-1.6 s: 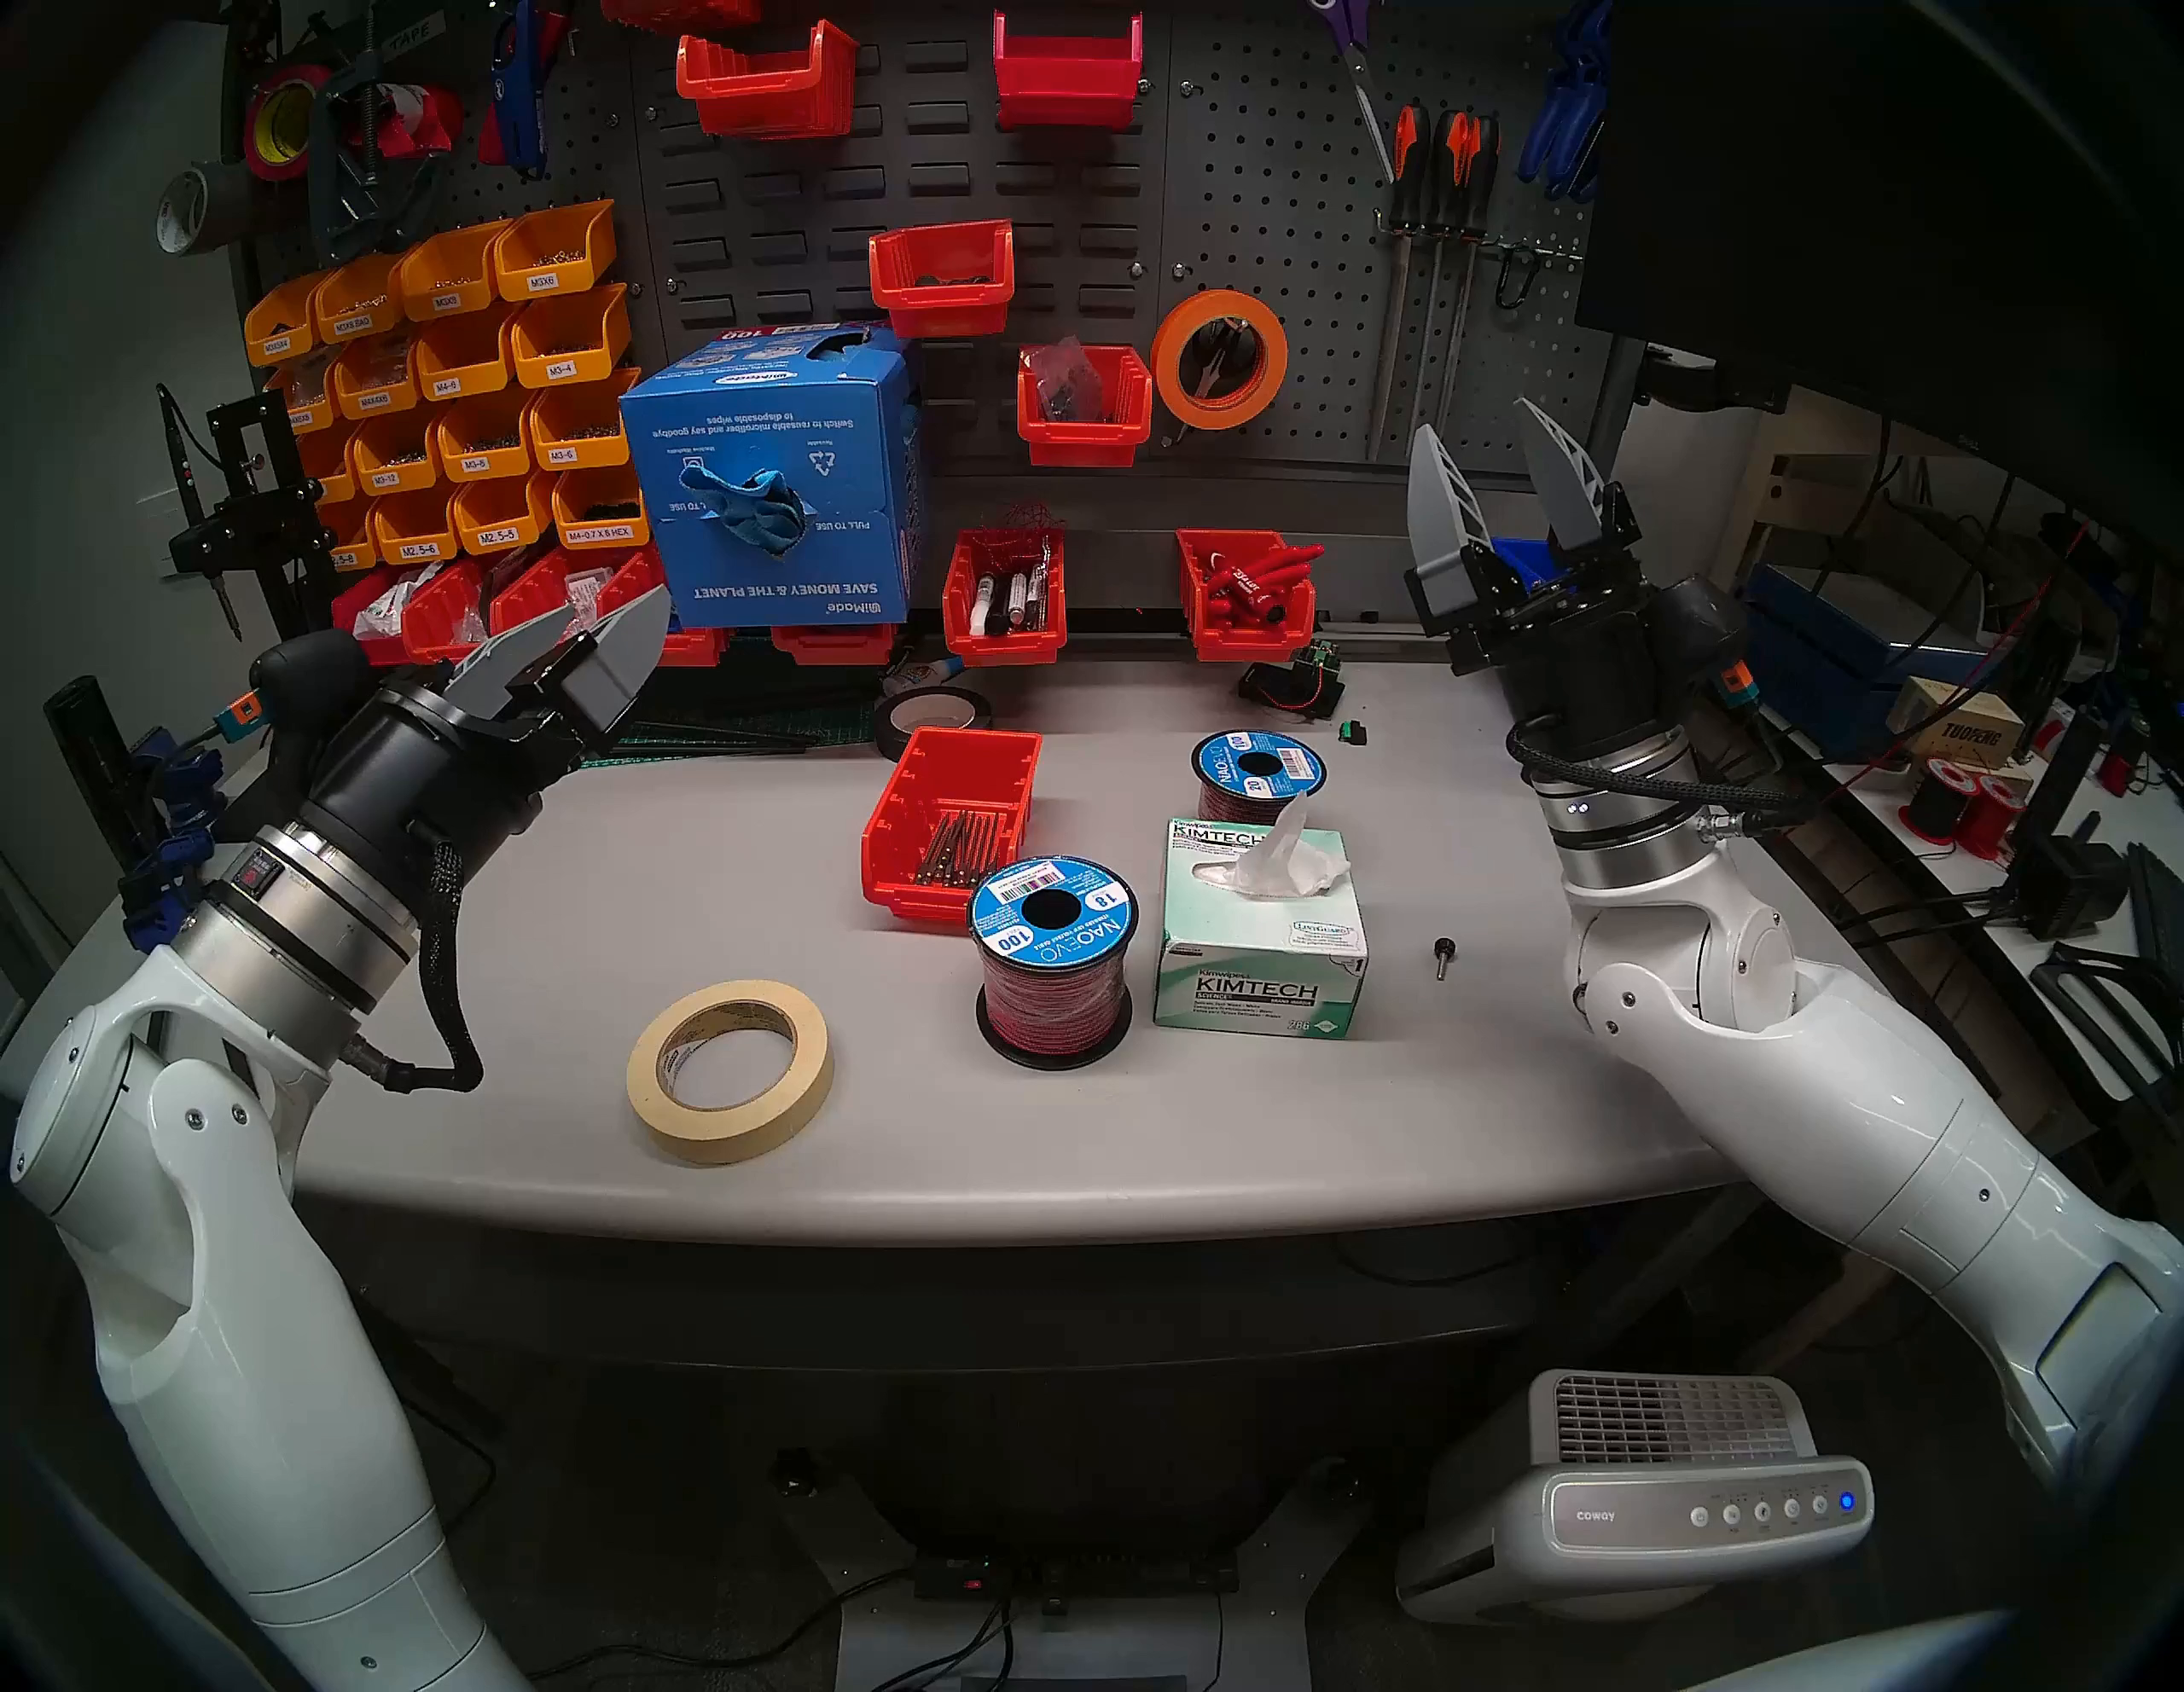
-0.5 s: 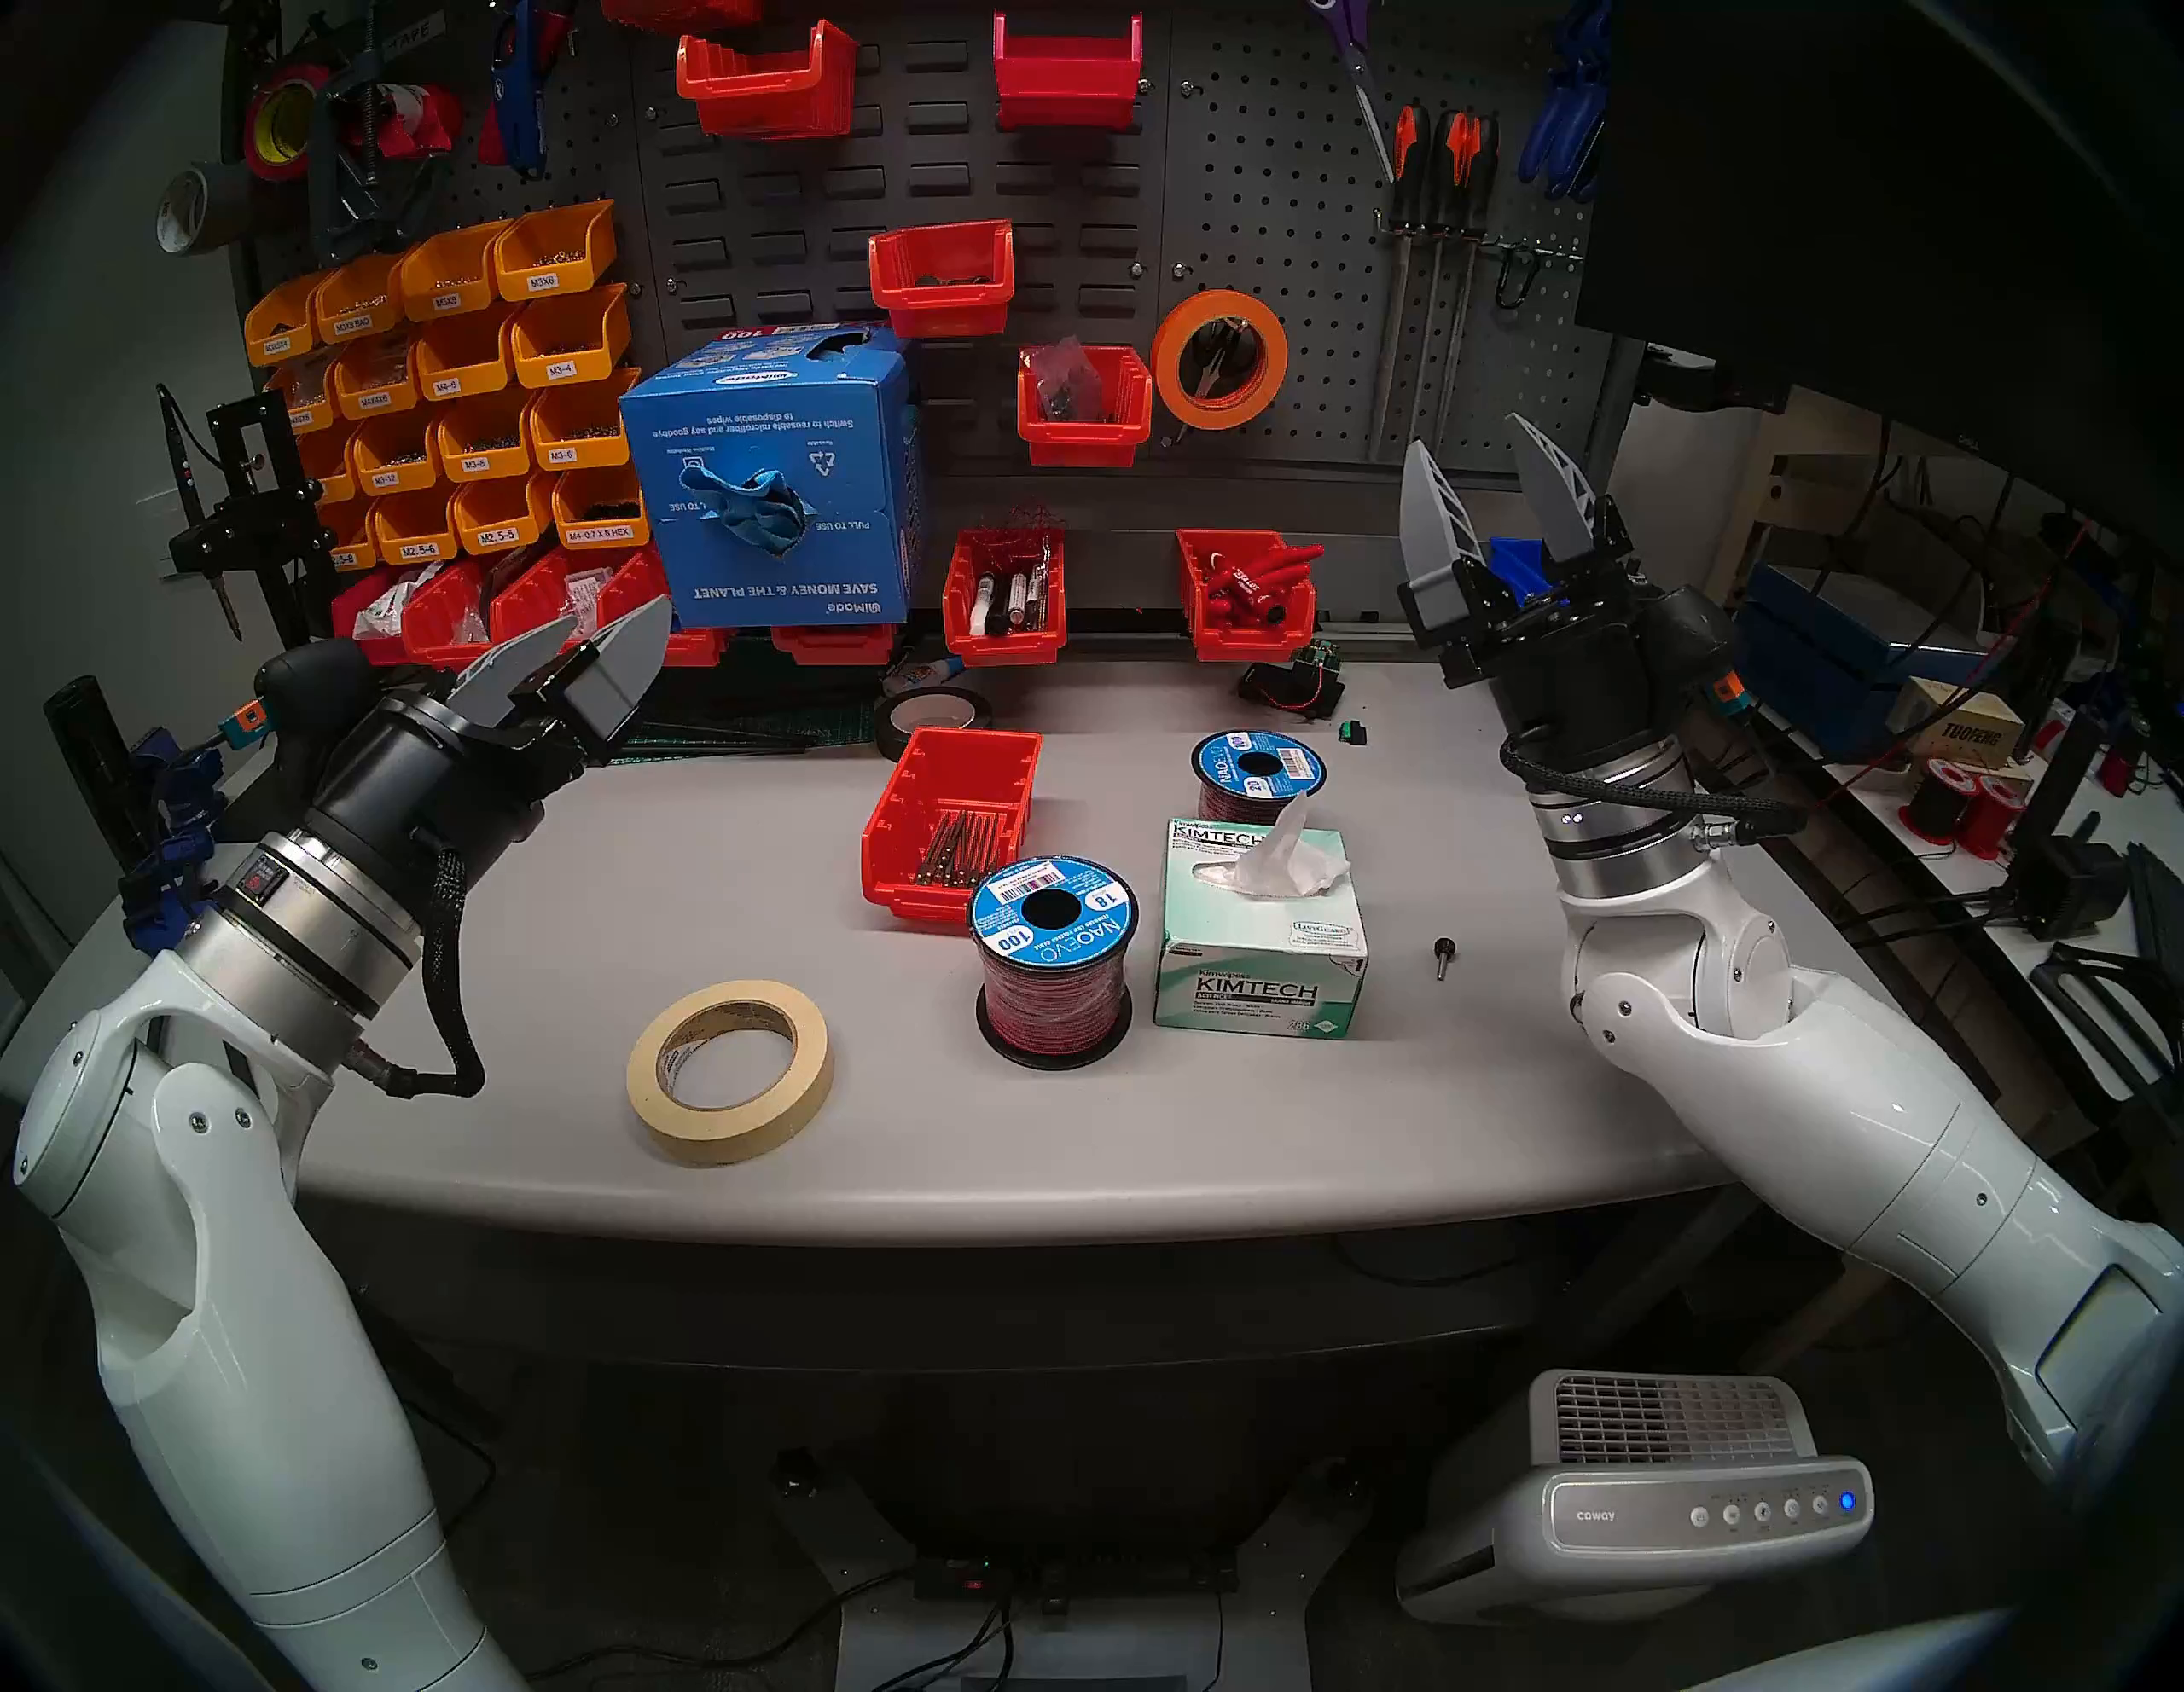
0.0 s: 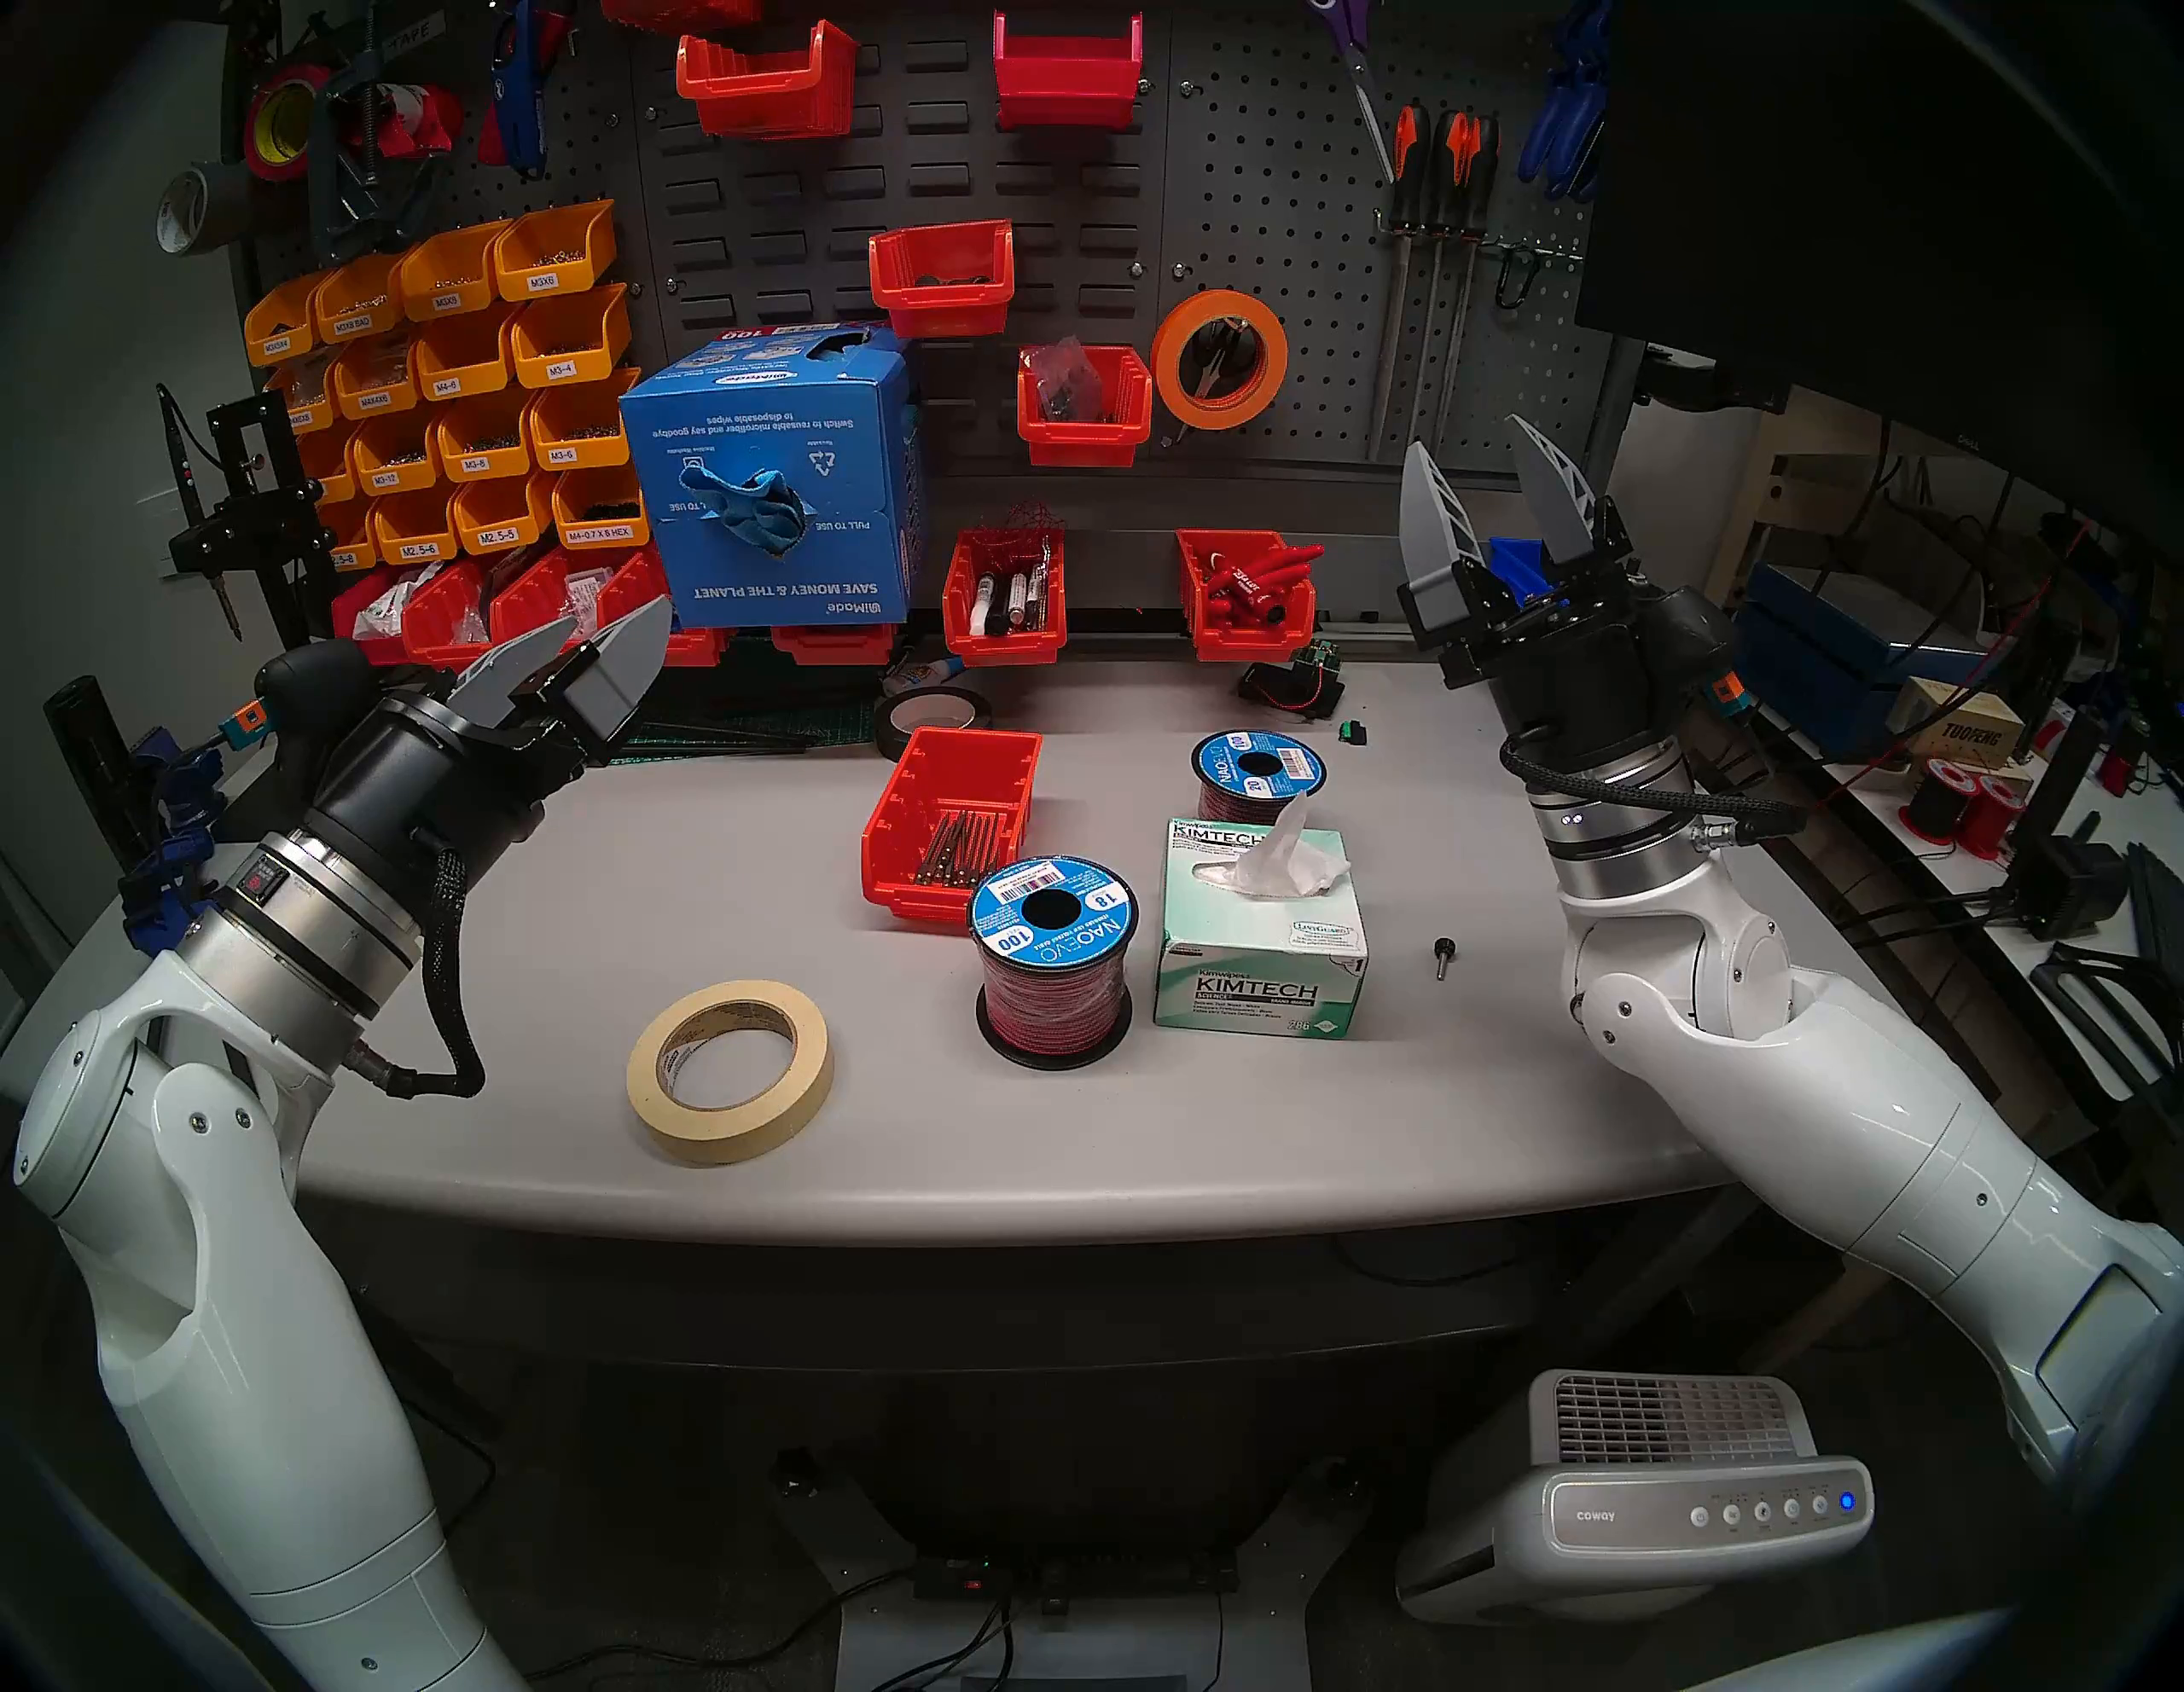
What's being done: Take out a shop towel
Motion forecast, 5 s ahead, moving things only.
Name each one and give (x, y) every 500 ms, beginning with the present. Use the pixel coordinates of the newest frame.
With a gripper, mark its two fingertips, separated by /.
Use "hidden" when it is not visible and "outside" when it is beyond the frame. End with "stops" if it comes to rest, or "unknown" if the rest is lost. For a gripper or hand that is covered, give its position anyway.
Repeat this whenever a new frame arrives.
robot's left gripper: (519, 667)/(607, 655) (459, 636)/(560, 626) (511, 628)/(622, 643) (564, 665)/(670, 678) (613, 634)/(718, 646) (704, 640)/(803, 653) (681, 615)/(784, 624) (660, 582)/(767, 586) (681, 594)/(787, 614) (699, 620)/(801, 640) (721, 619)/(823, 632)
robot's right gripper: (1544, 496)/(1458, 533) (1458, 537)/(1382, 534) (1368, 536)/(1286, 531) (1238, 574)/(1139, 581) (1124, 558)/(1010, 571) (1003, 528)/(876, 547) (961, 509)/(829, 527) (930, 498)/(798, 515) (910, 480)/(774, 497) stops

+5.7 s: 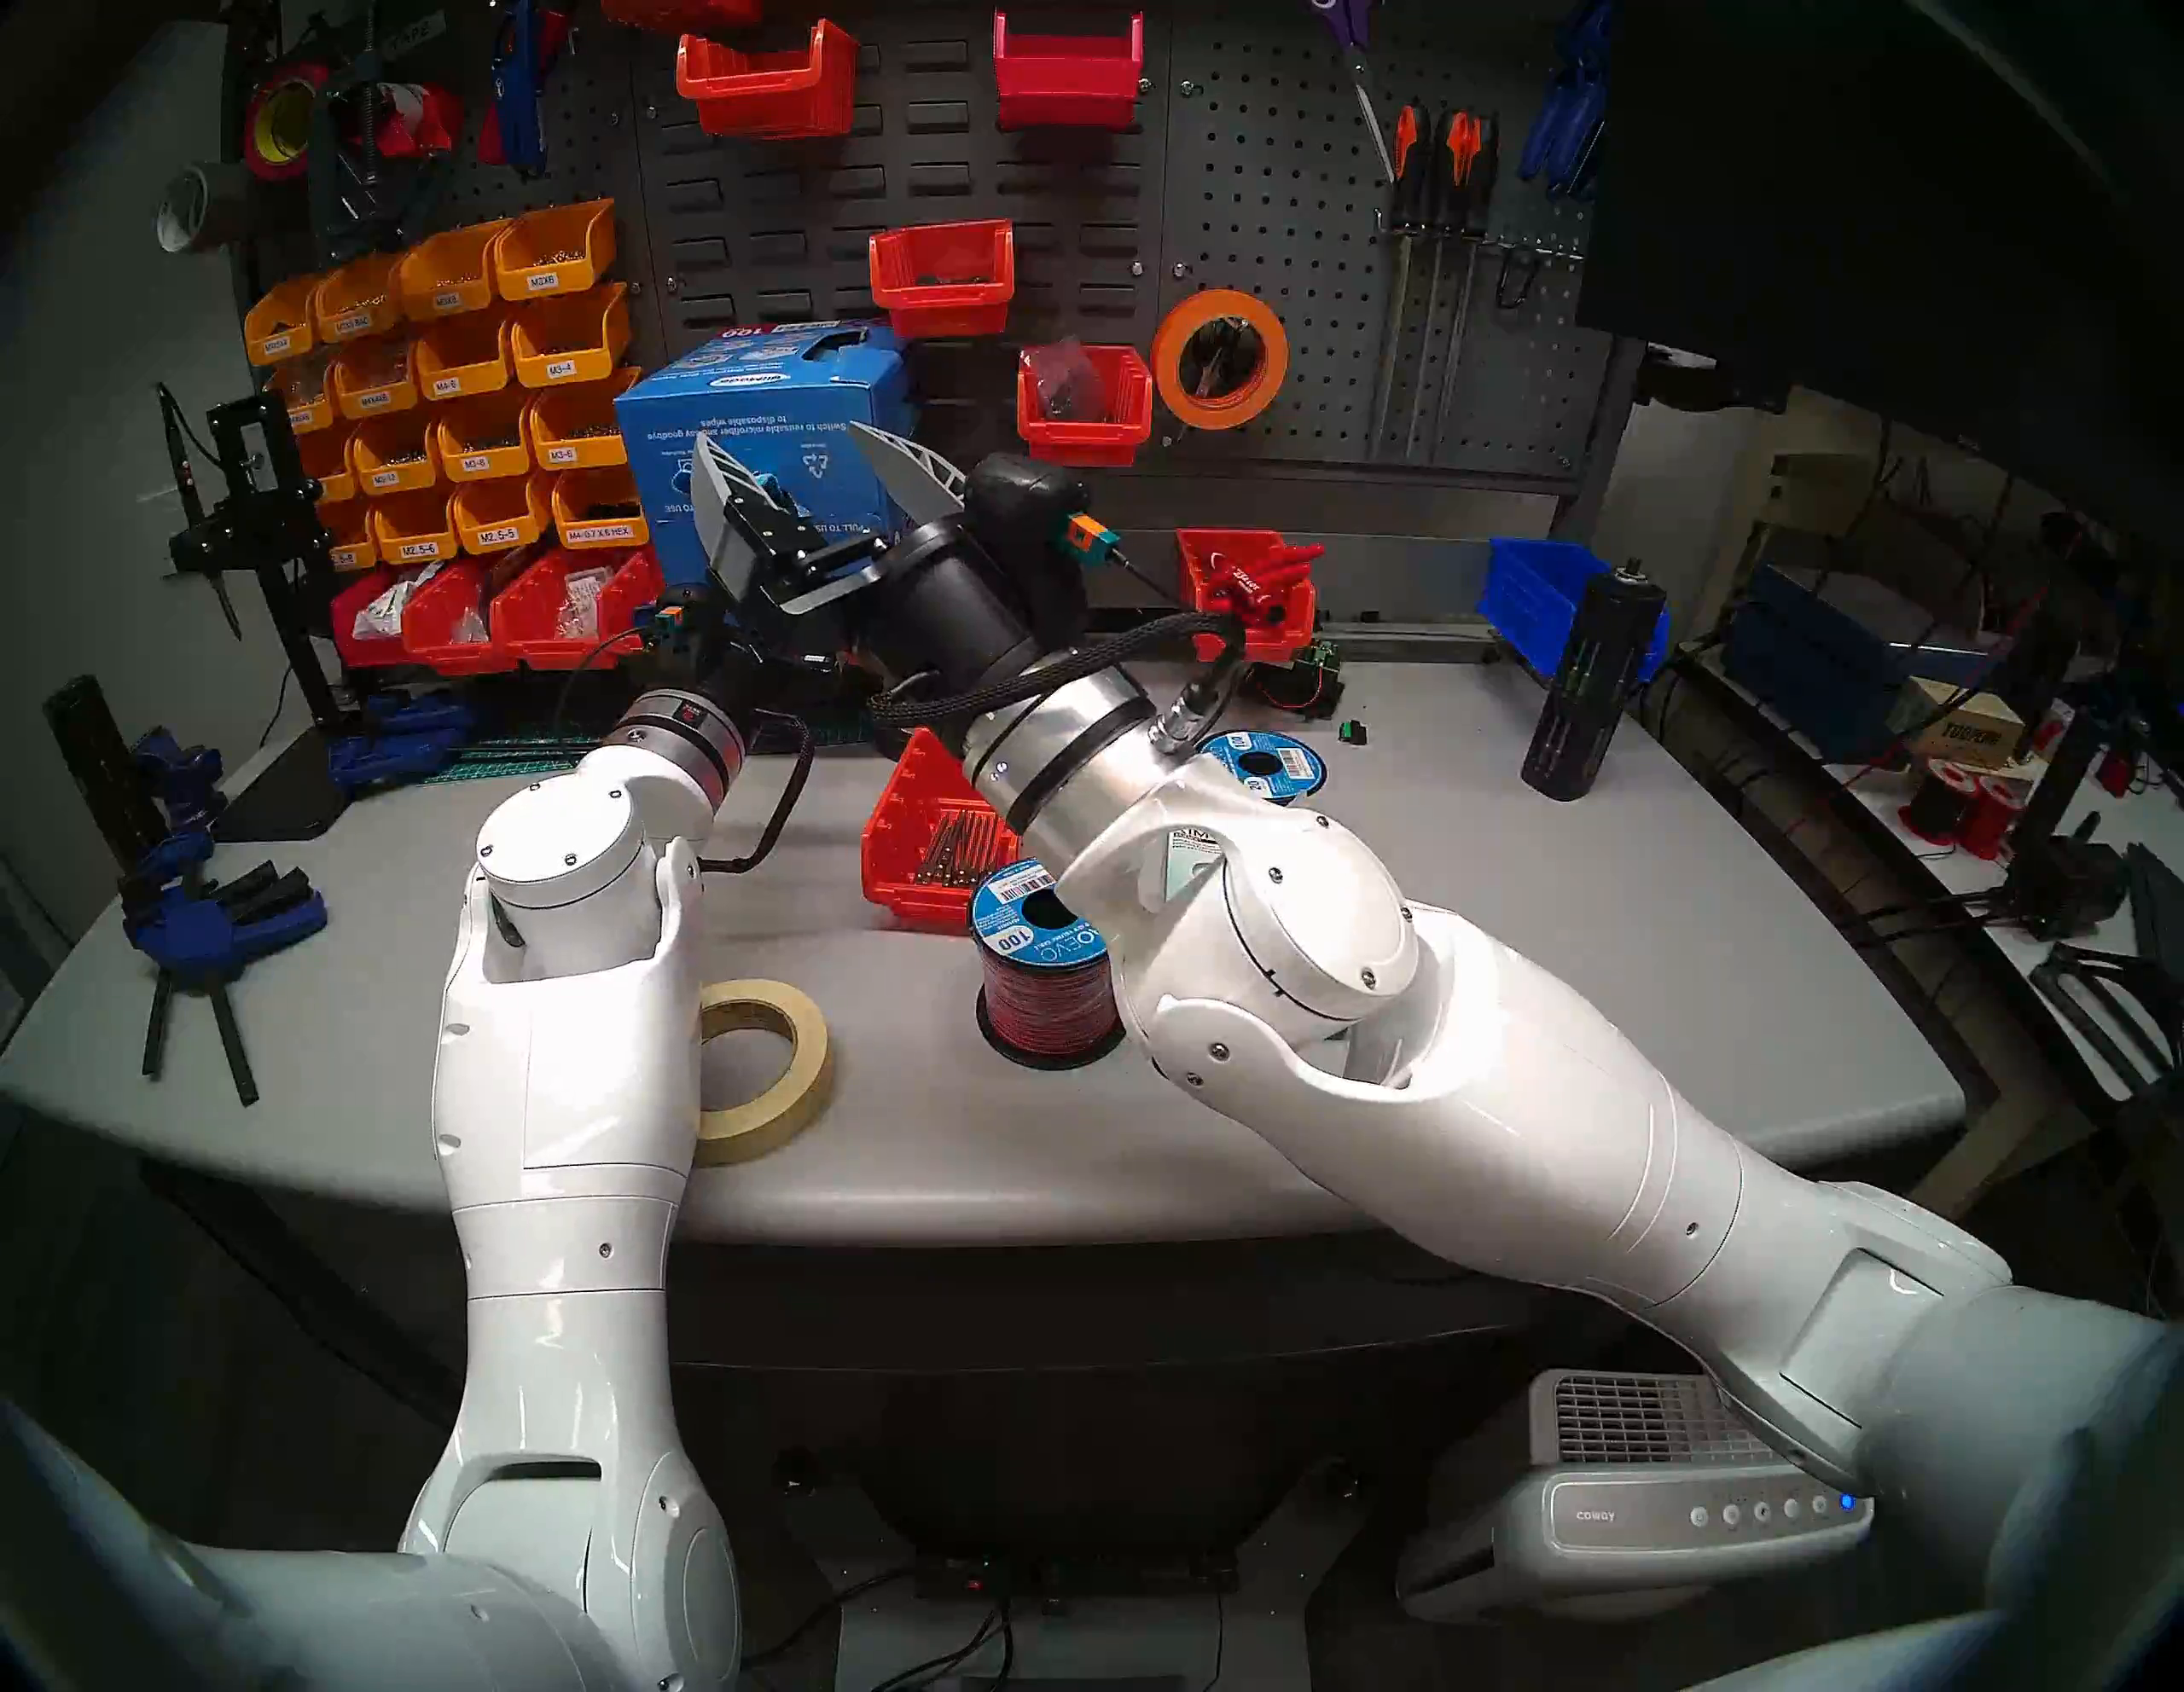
robot's left gripper: (718, 618)/(820, 624) (751, 599)/(856, 603) (750, 586)/(857, 587) (667, 586)/(777, 604) (652, 599)/(754, 646) (618, 569)/(728, 610) (633, 600)/(740, 639) (652, 570)/(760, 621) (671, 561)/(775, 620) (617, 514)/(723, 558) (621, 523)/(723, 568)
robot's right gripper: (899, 488)/(764, 508) (892, 491)/(757, 511) (871, 507)/(737, 527) (860, 512)/(727, 533) stops

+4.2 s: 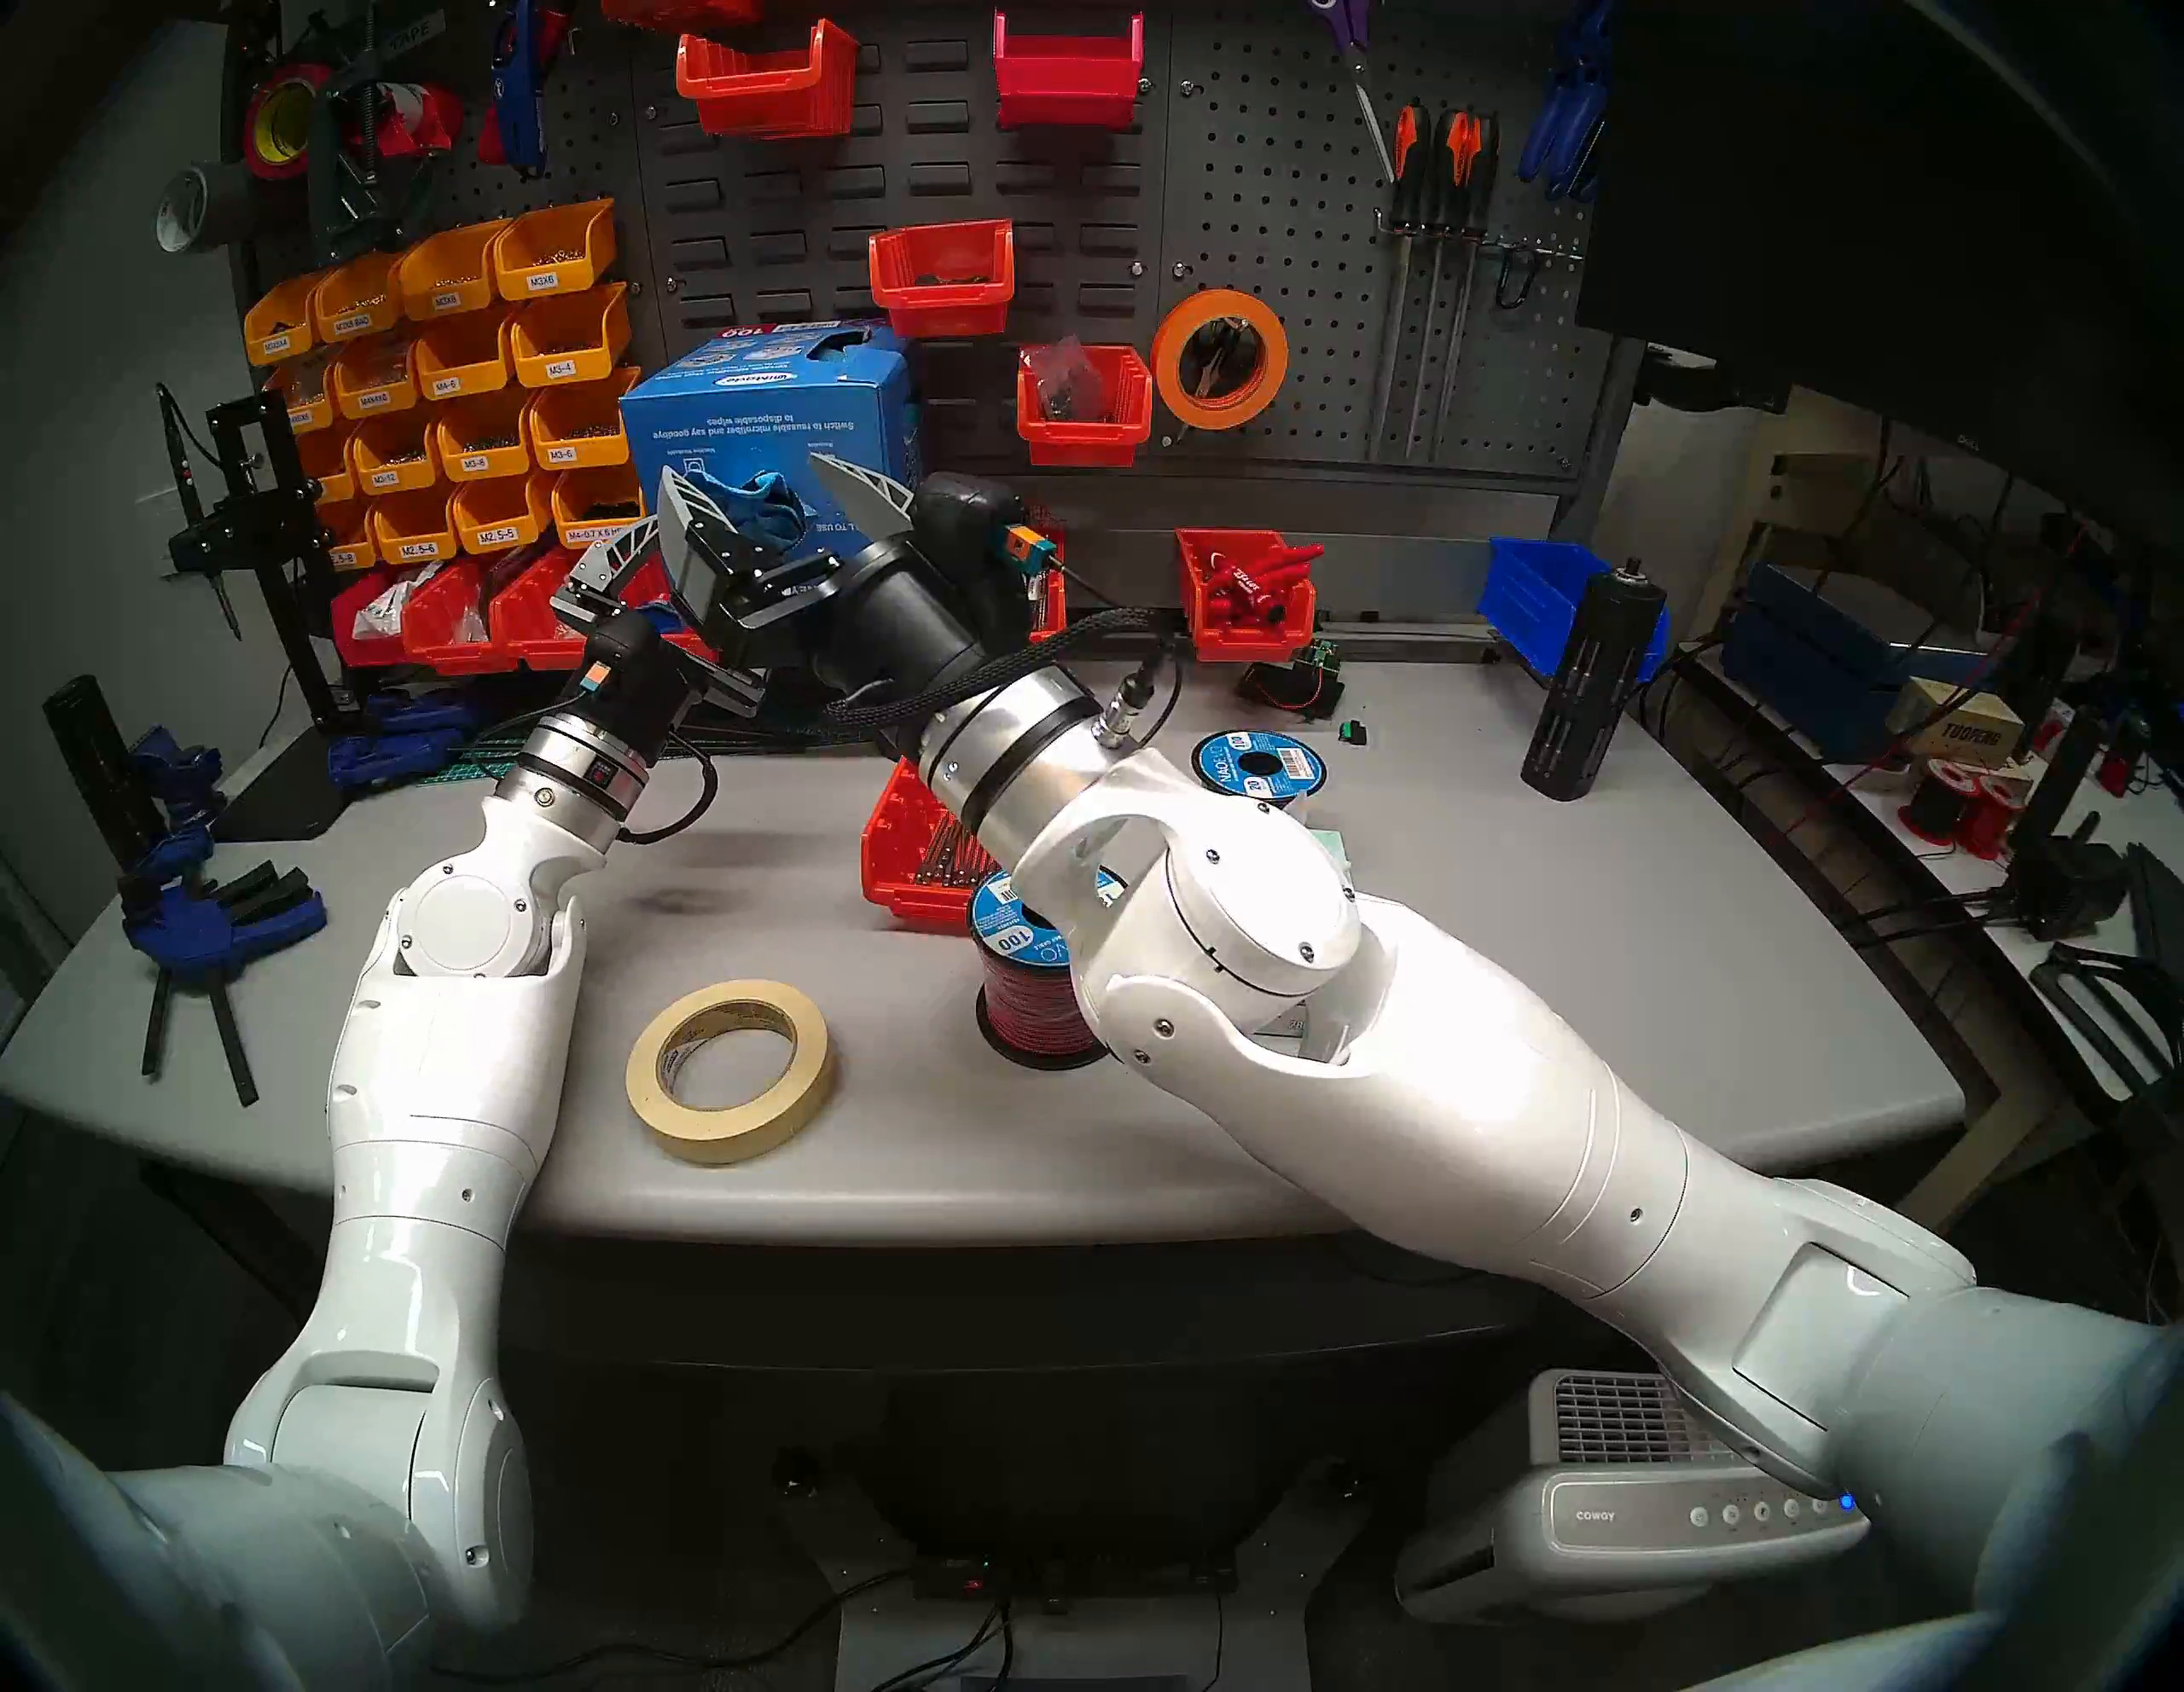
robot's left gripper: (646, 545)/(750, 598) (614, 508)/(719, 550) (621, 543)/(722, 590) (608, 538)/(710, 594) (638, 557)/(737, 623) (640, 570)/(735, 637) (658, 570)/(753, 636) stops
robot's right gripper: (859, 511)/(726, 531) (855, 515)/(722, 536) (859, 523)/(727, 543) (857, 527)/(726, 549) (864, 523)/(732, 544) (867, 520)/(735, 541) (872, 524)/(741, 543) (876, 530)/(745, 549) (883, 525)/(749, 545) (891, 524)/(758, 544) (901, 570)/(781, 592)

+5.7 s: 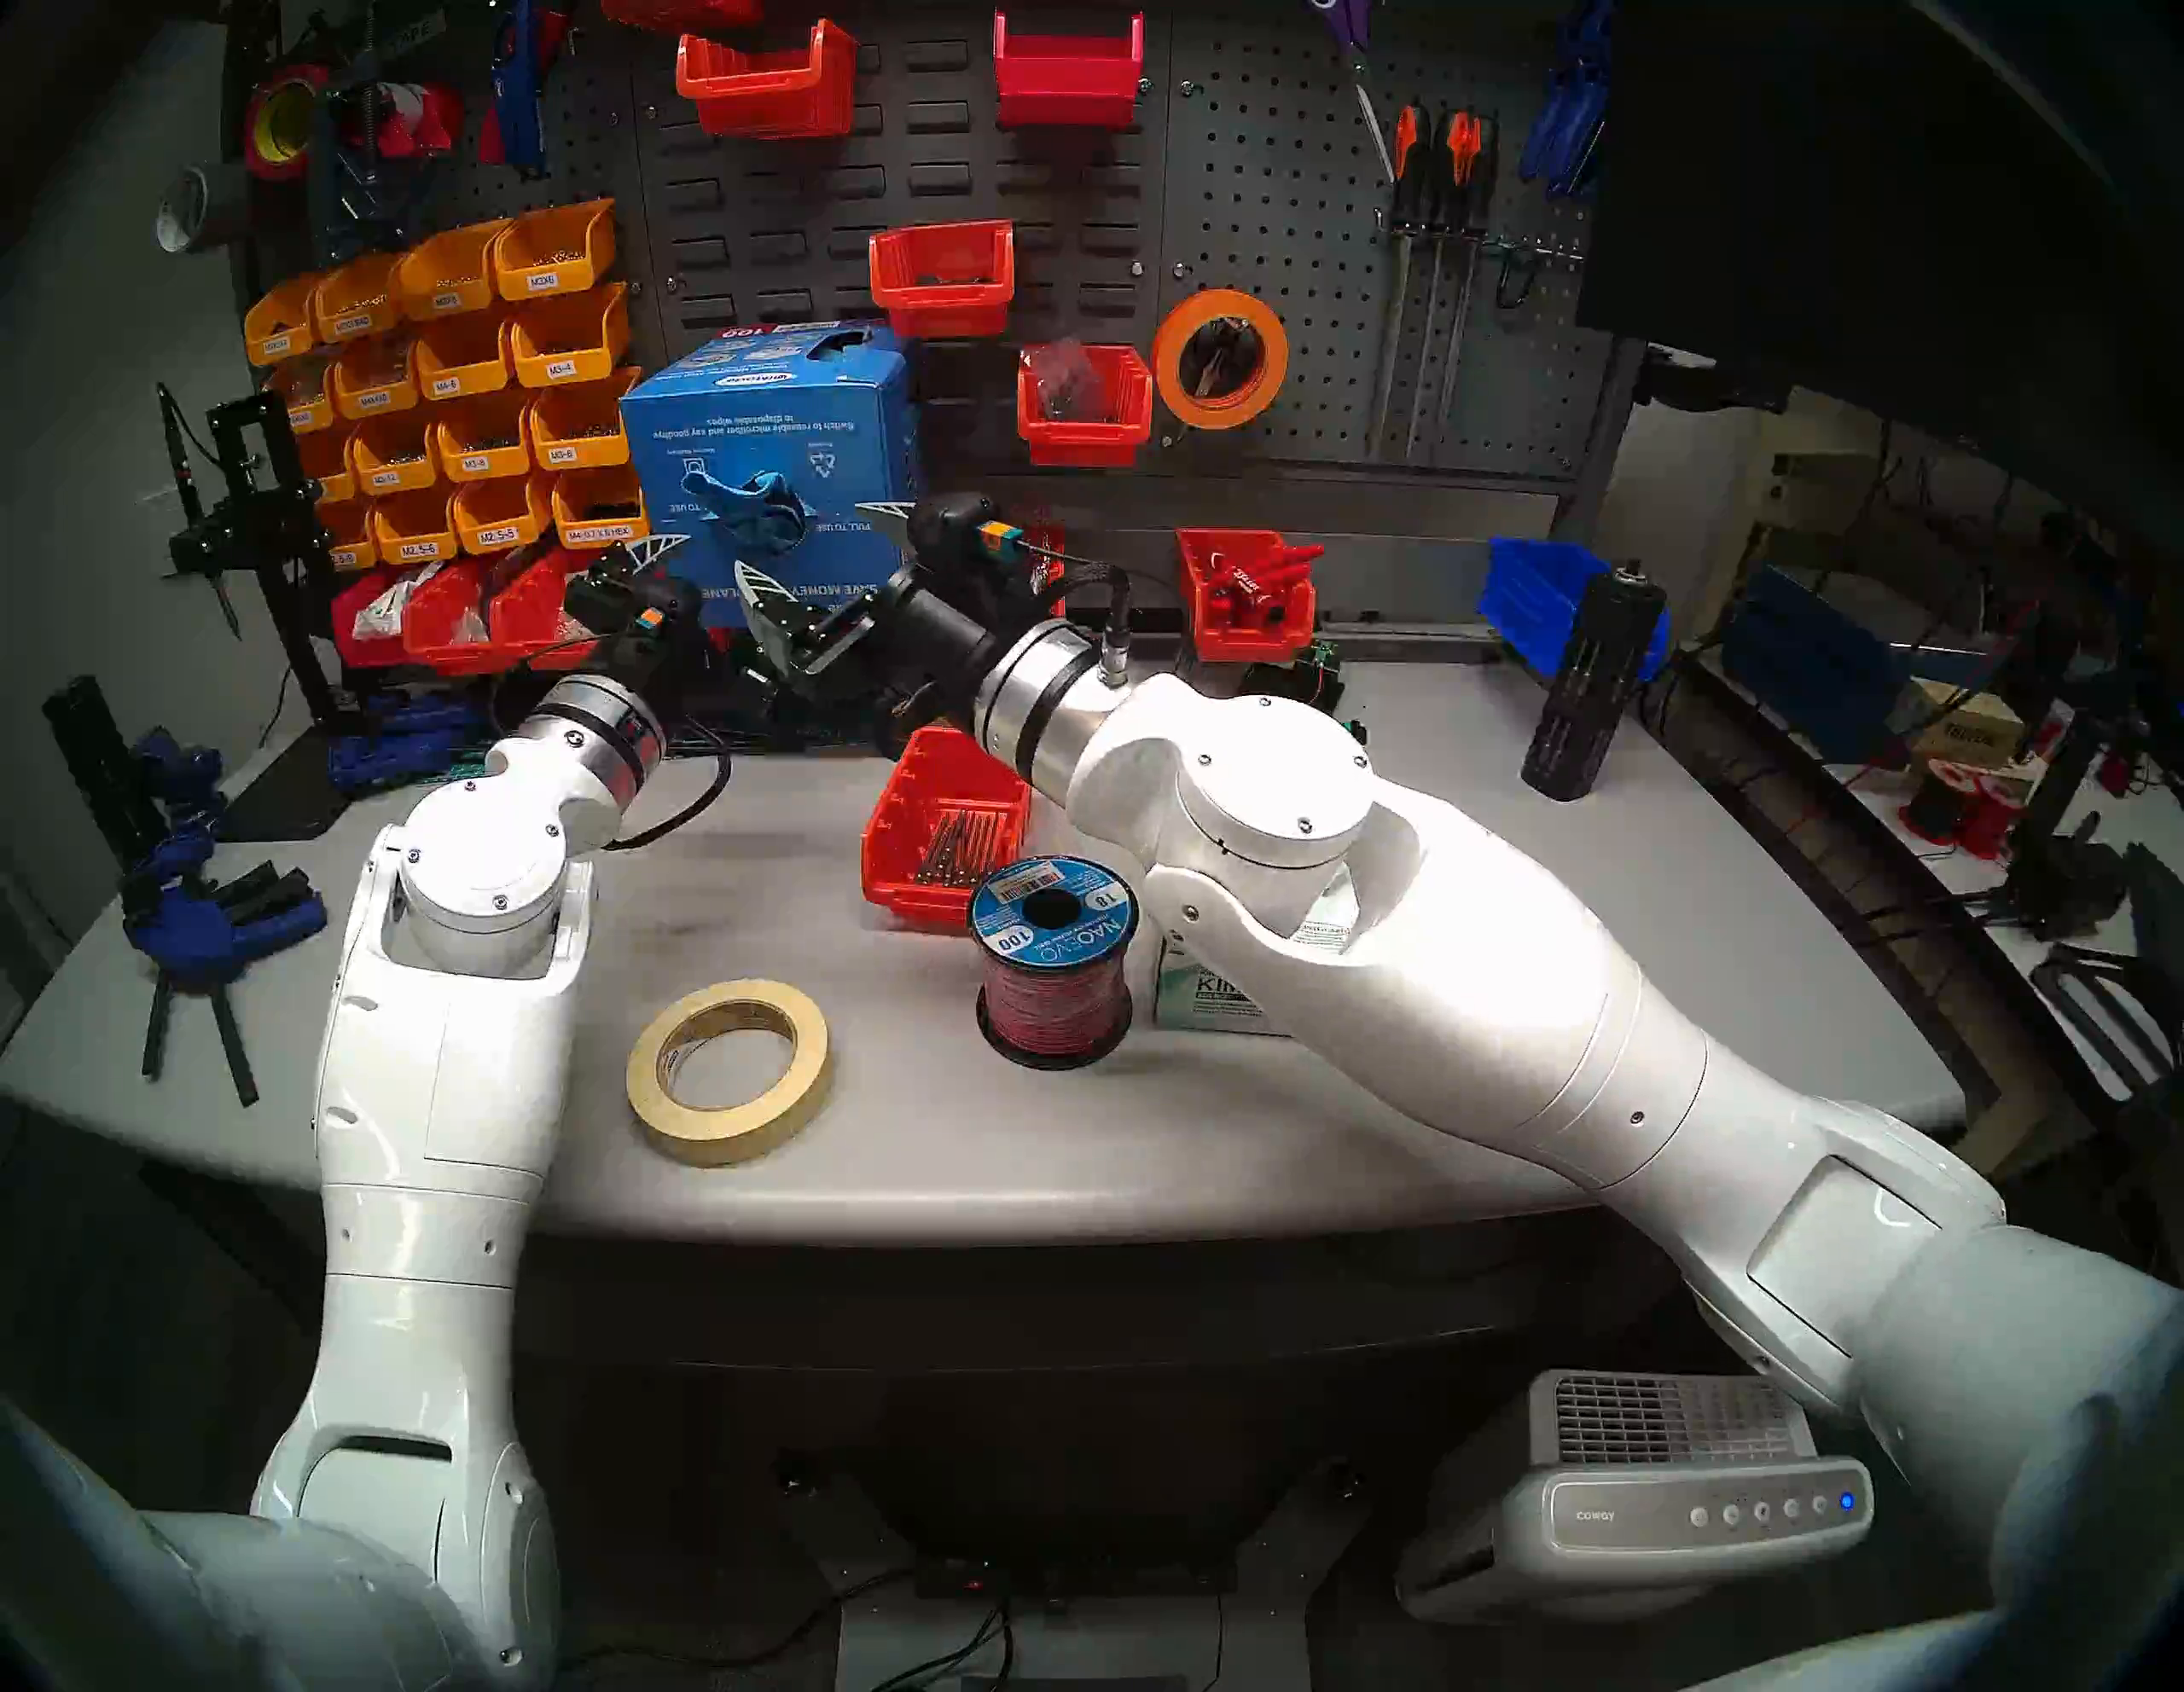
robot's right gripper: (892, 540)/(783, 602) (861, 560)/(773, 645) (859, 514)/(783, 605) (836, 490)/(770, 588) (813, 479)/(755, 582) (798, 466)/(741, 572) (781, 506)/(763, 540) (803, 468)/(749, 569) (799, 467)/(746, 569) (781, 504)/(761, 543) (762, 514)/(760, 517)

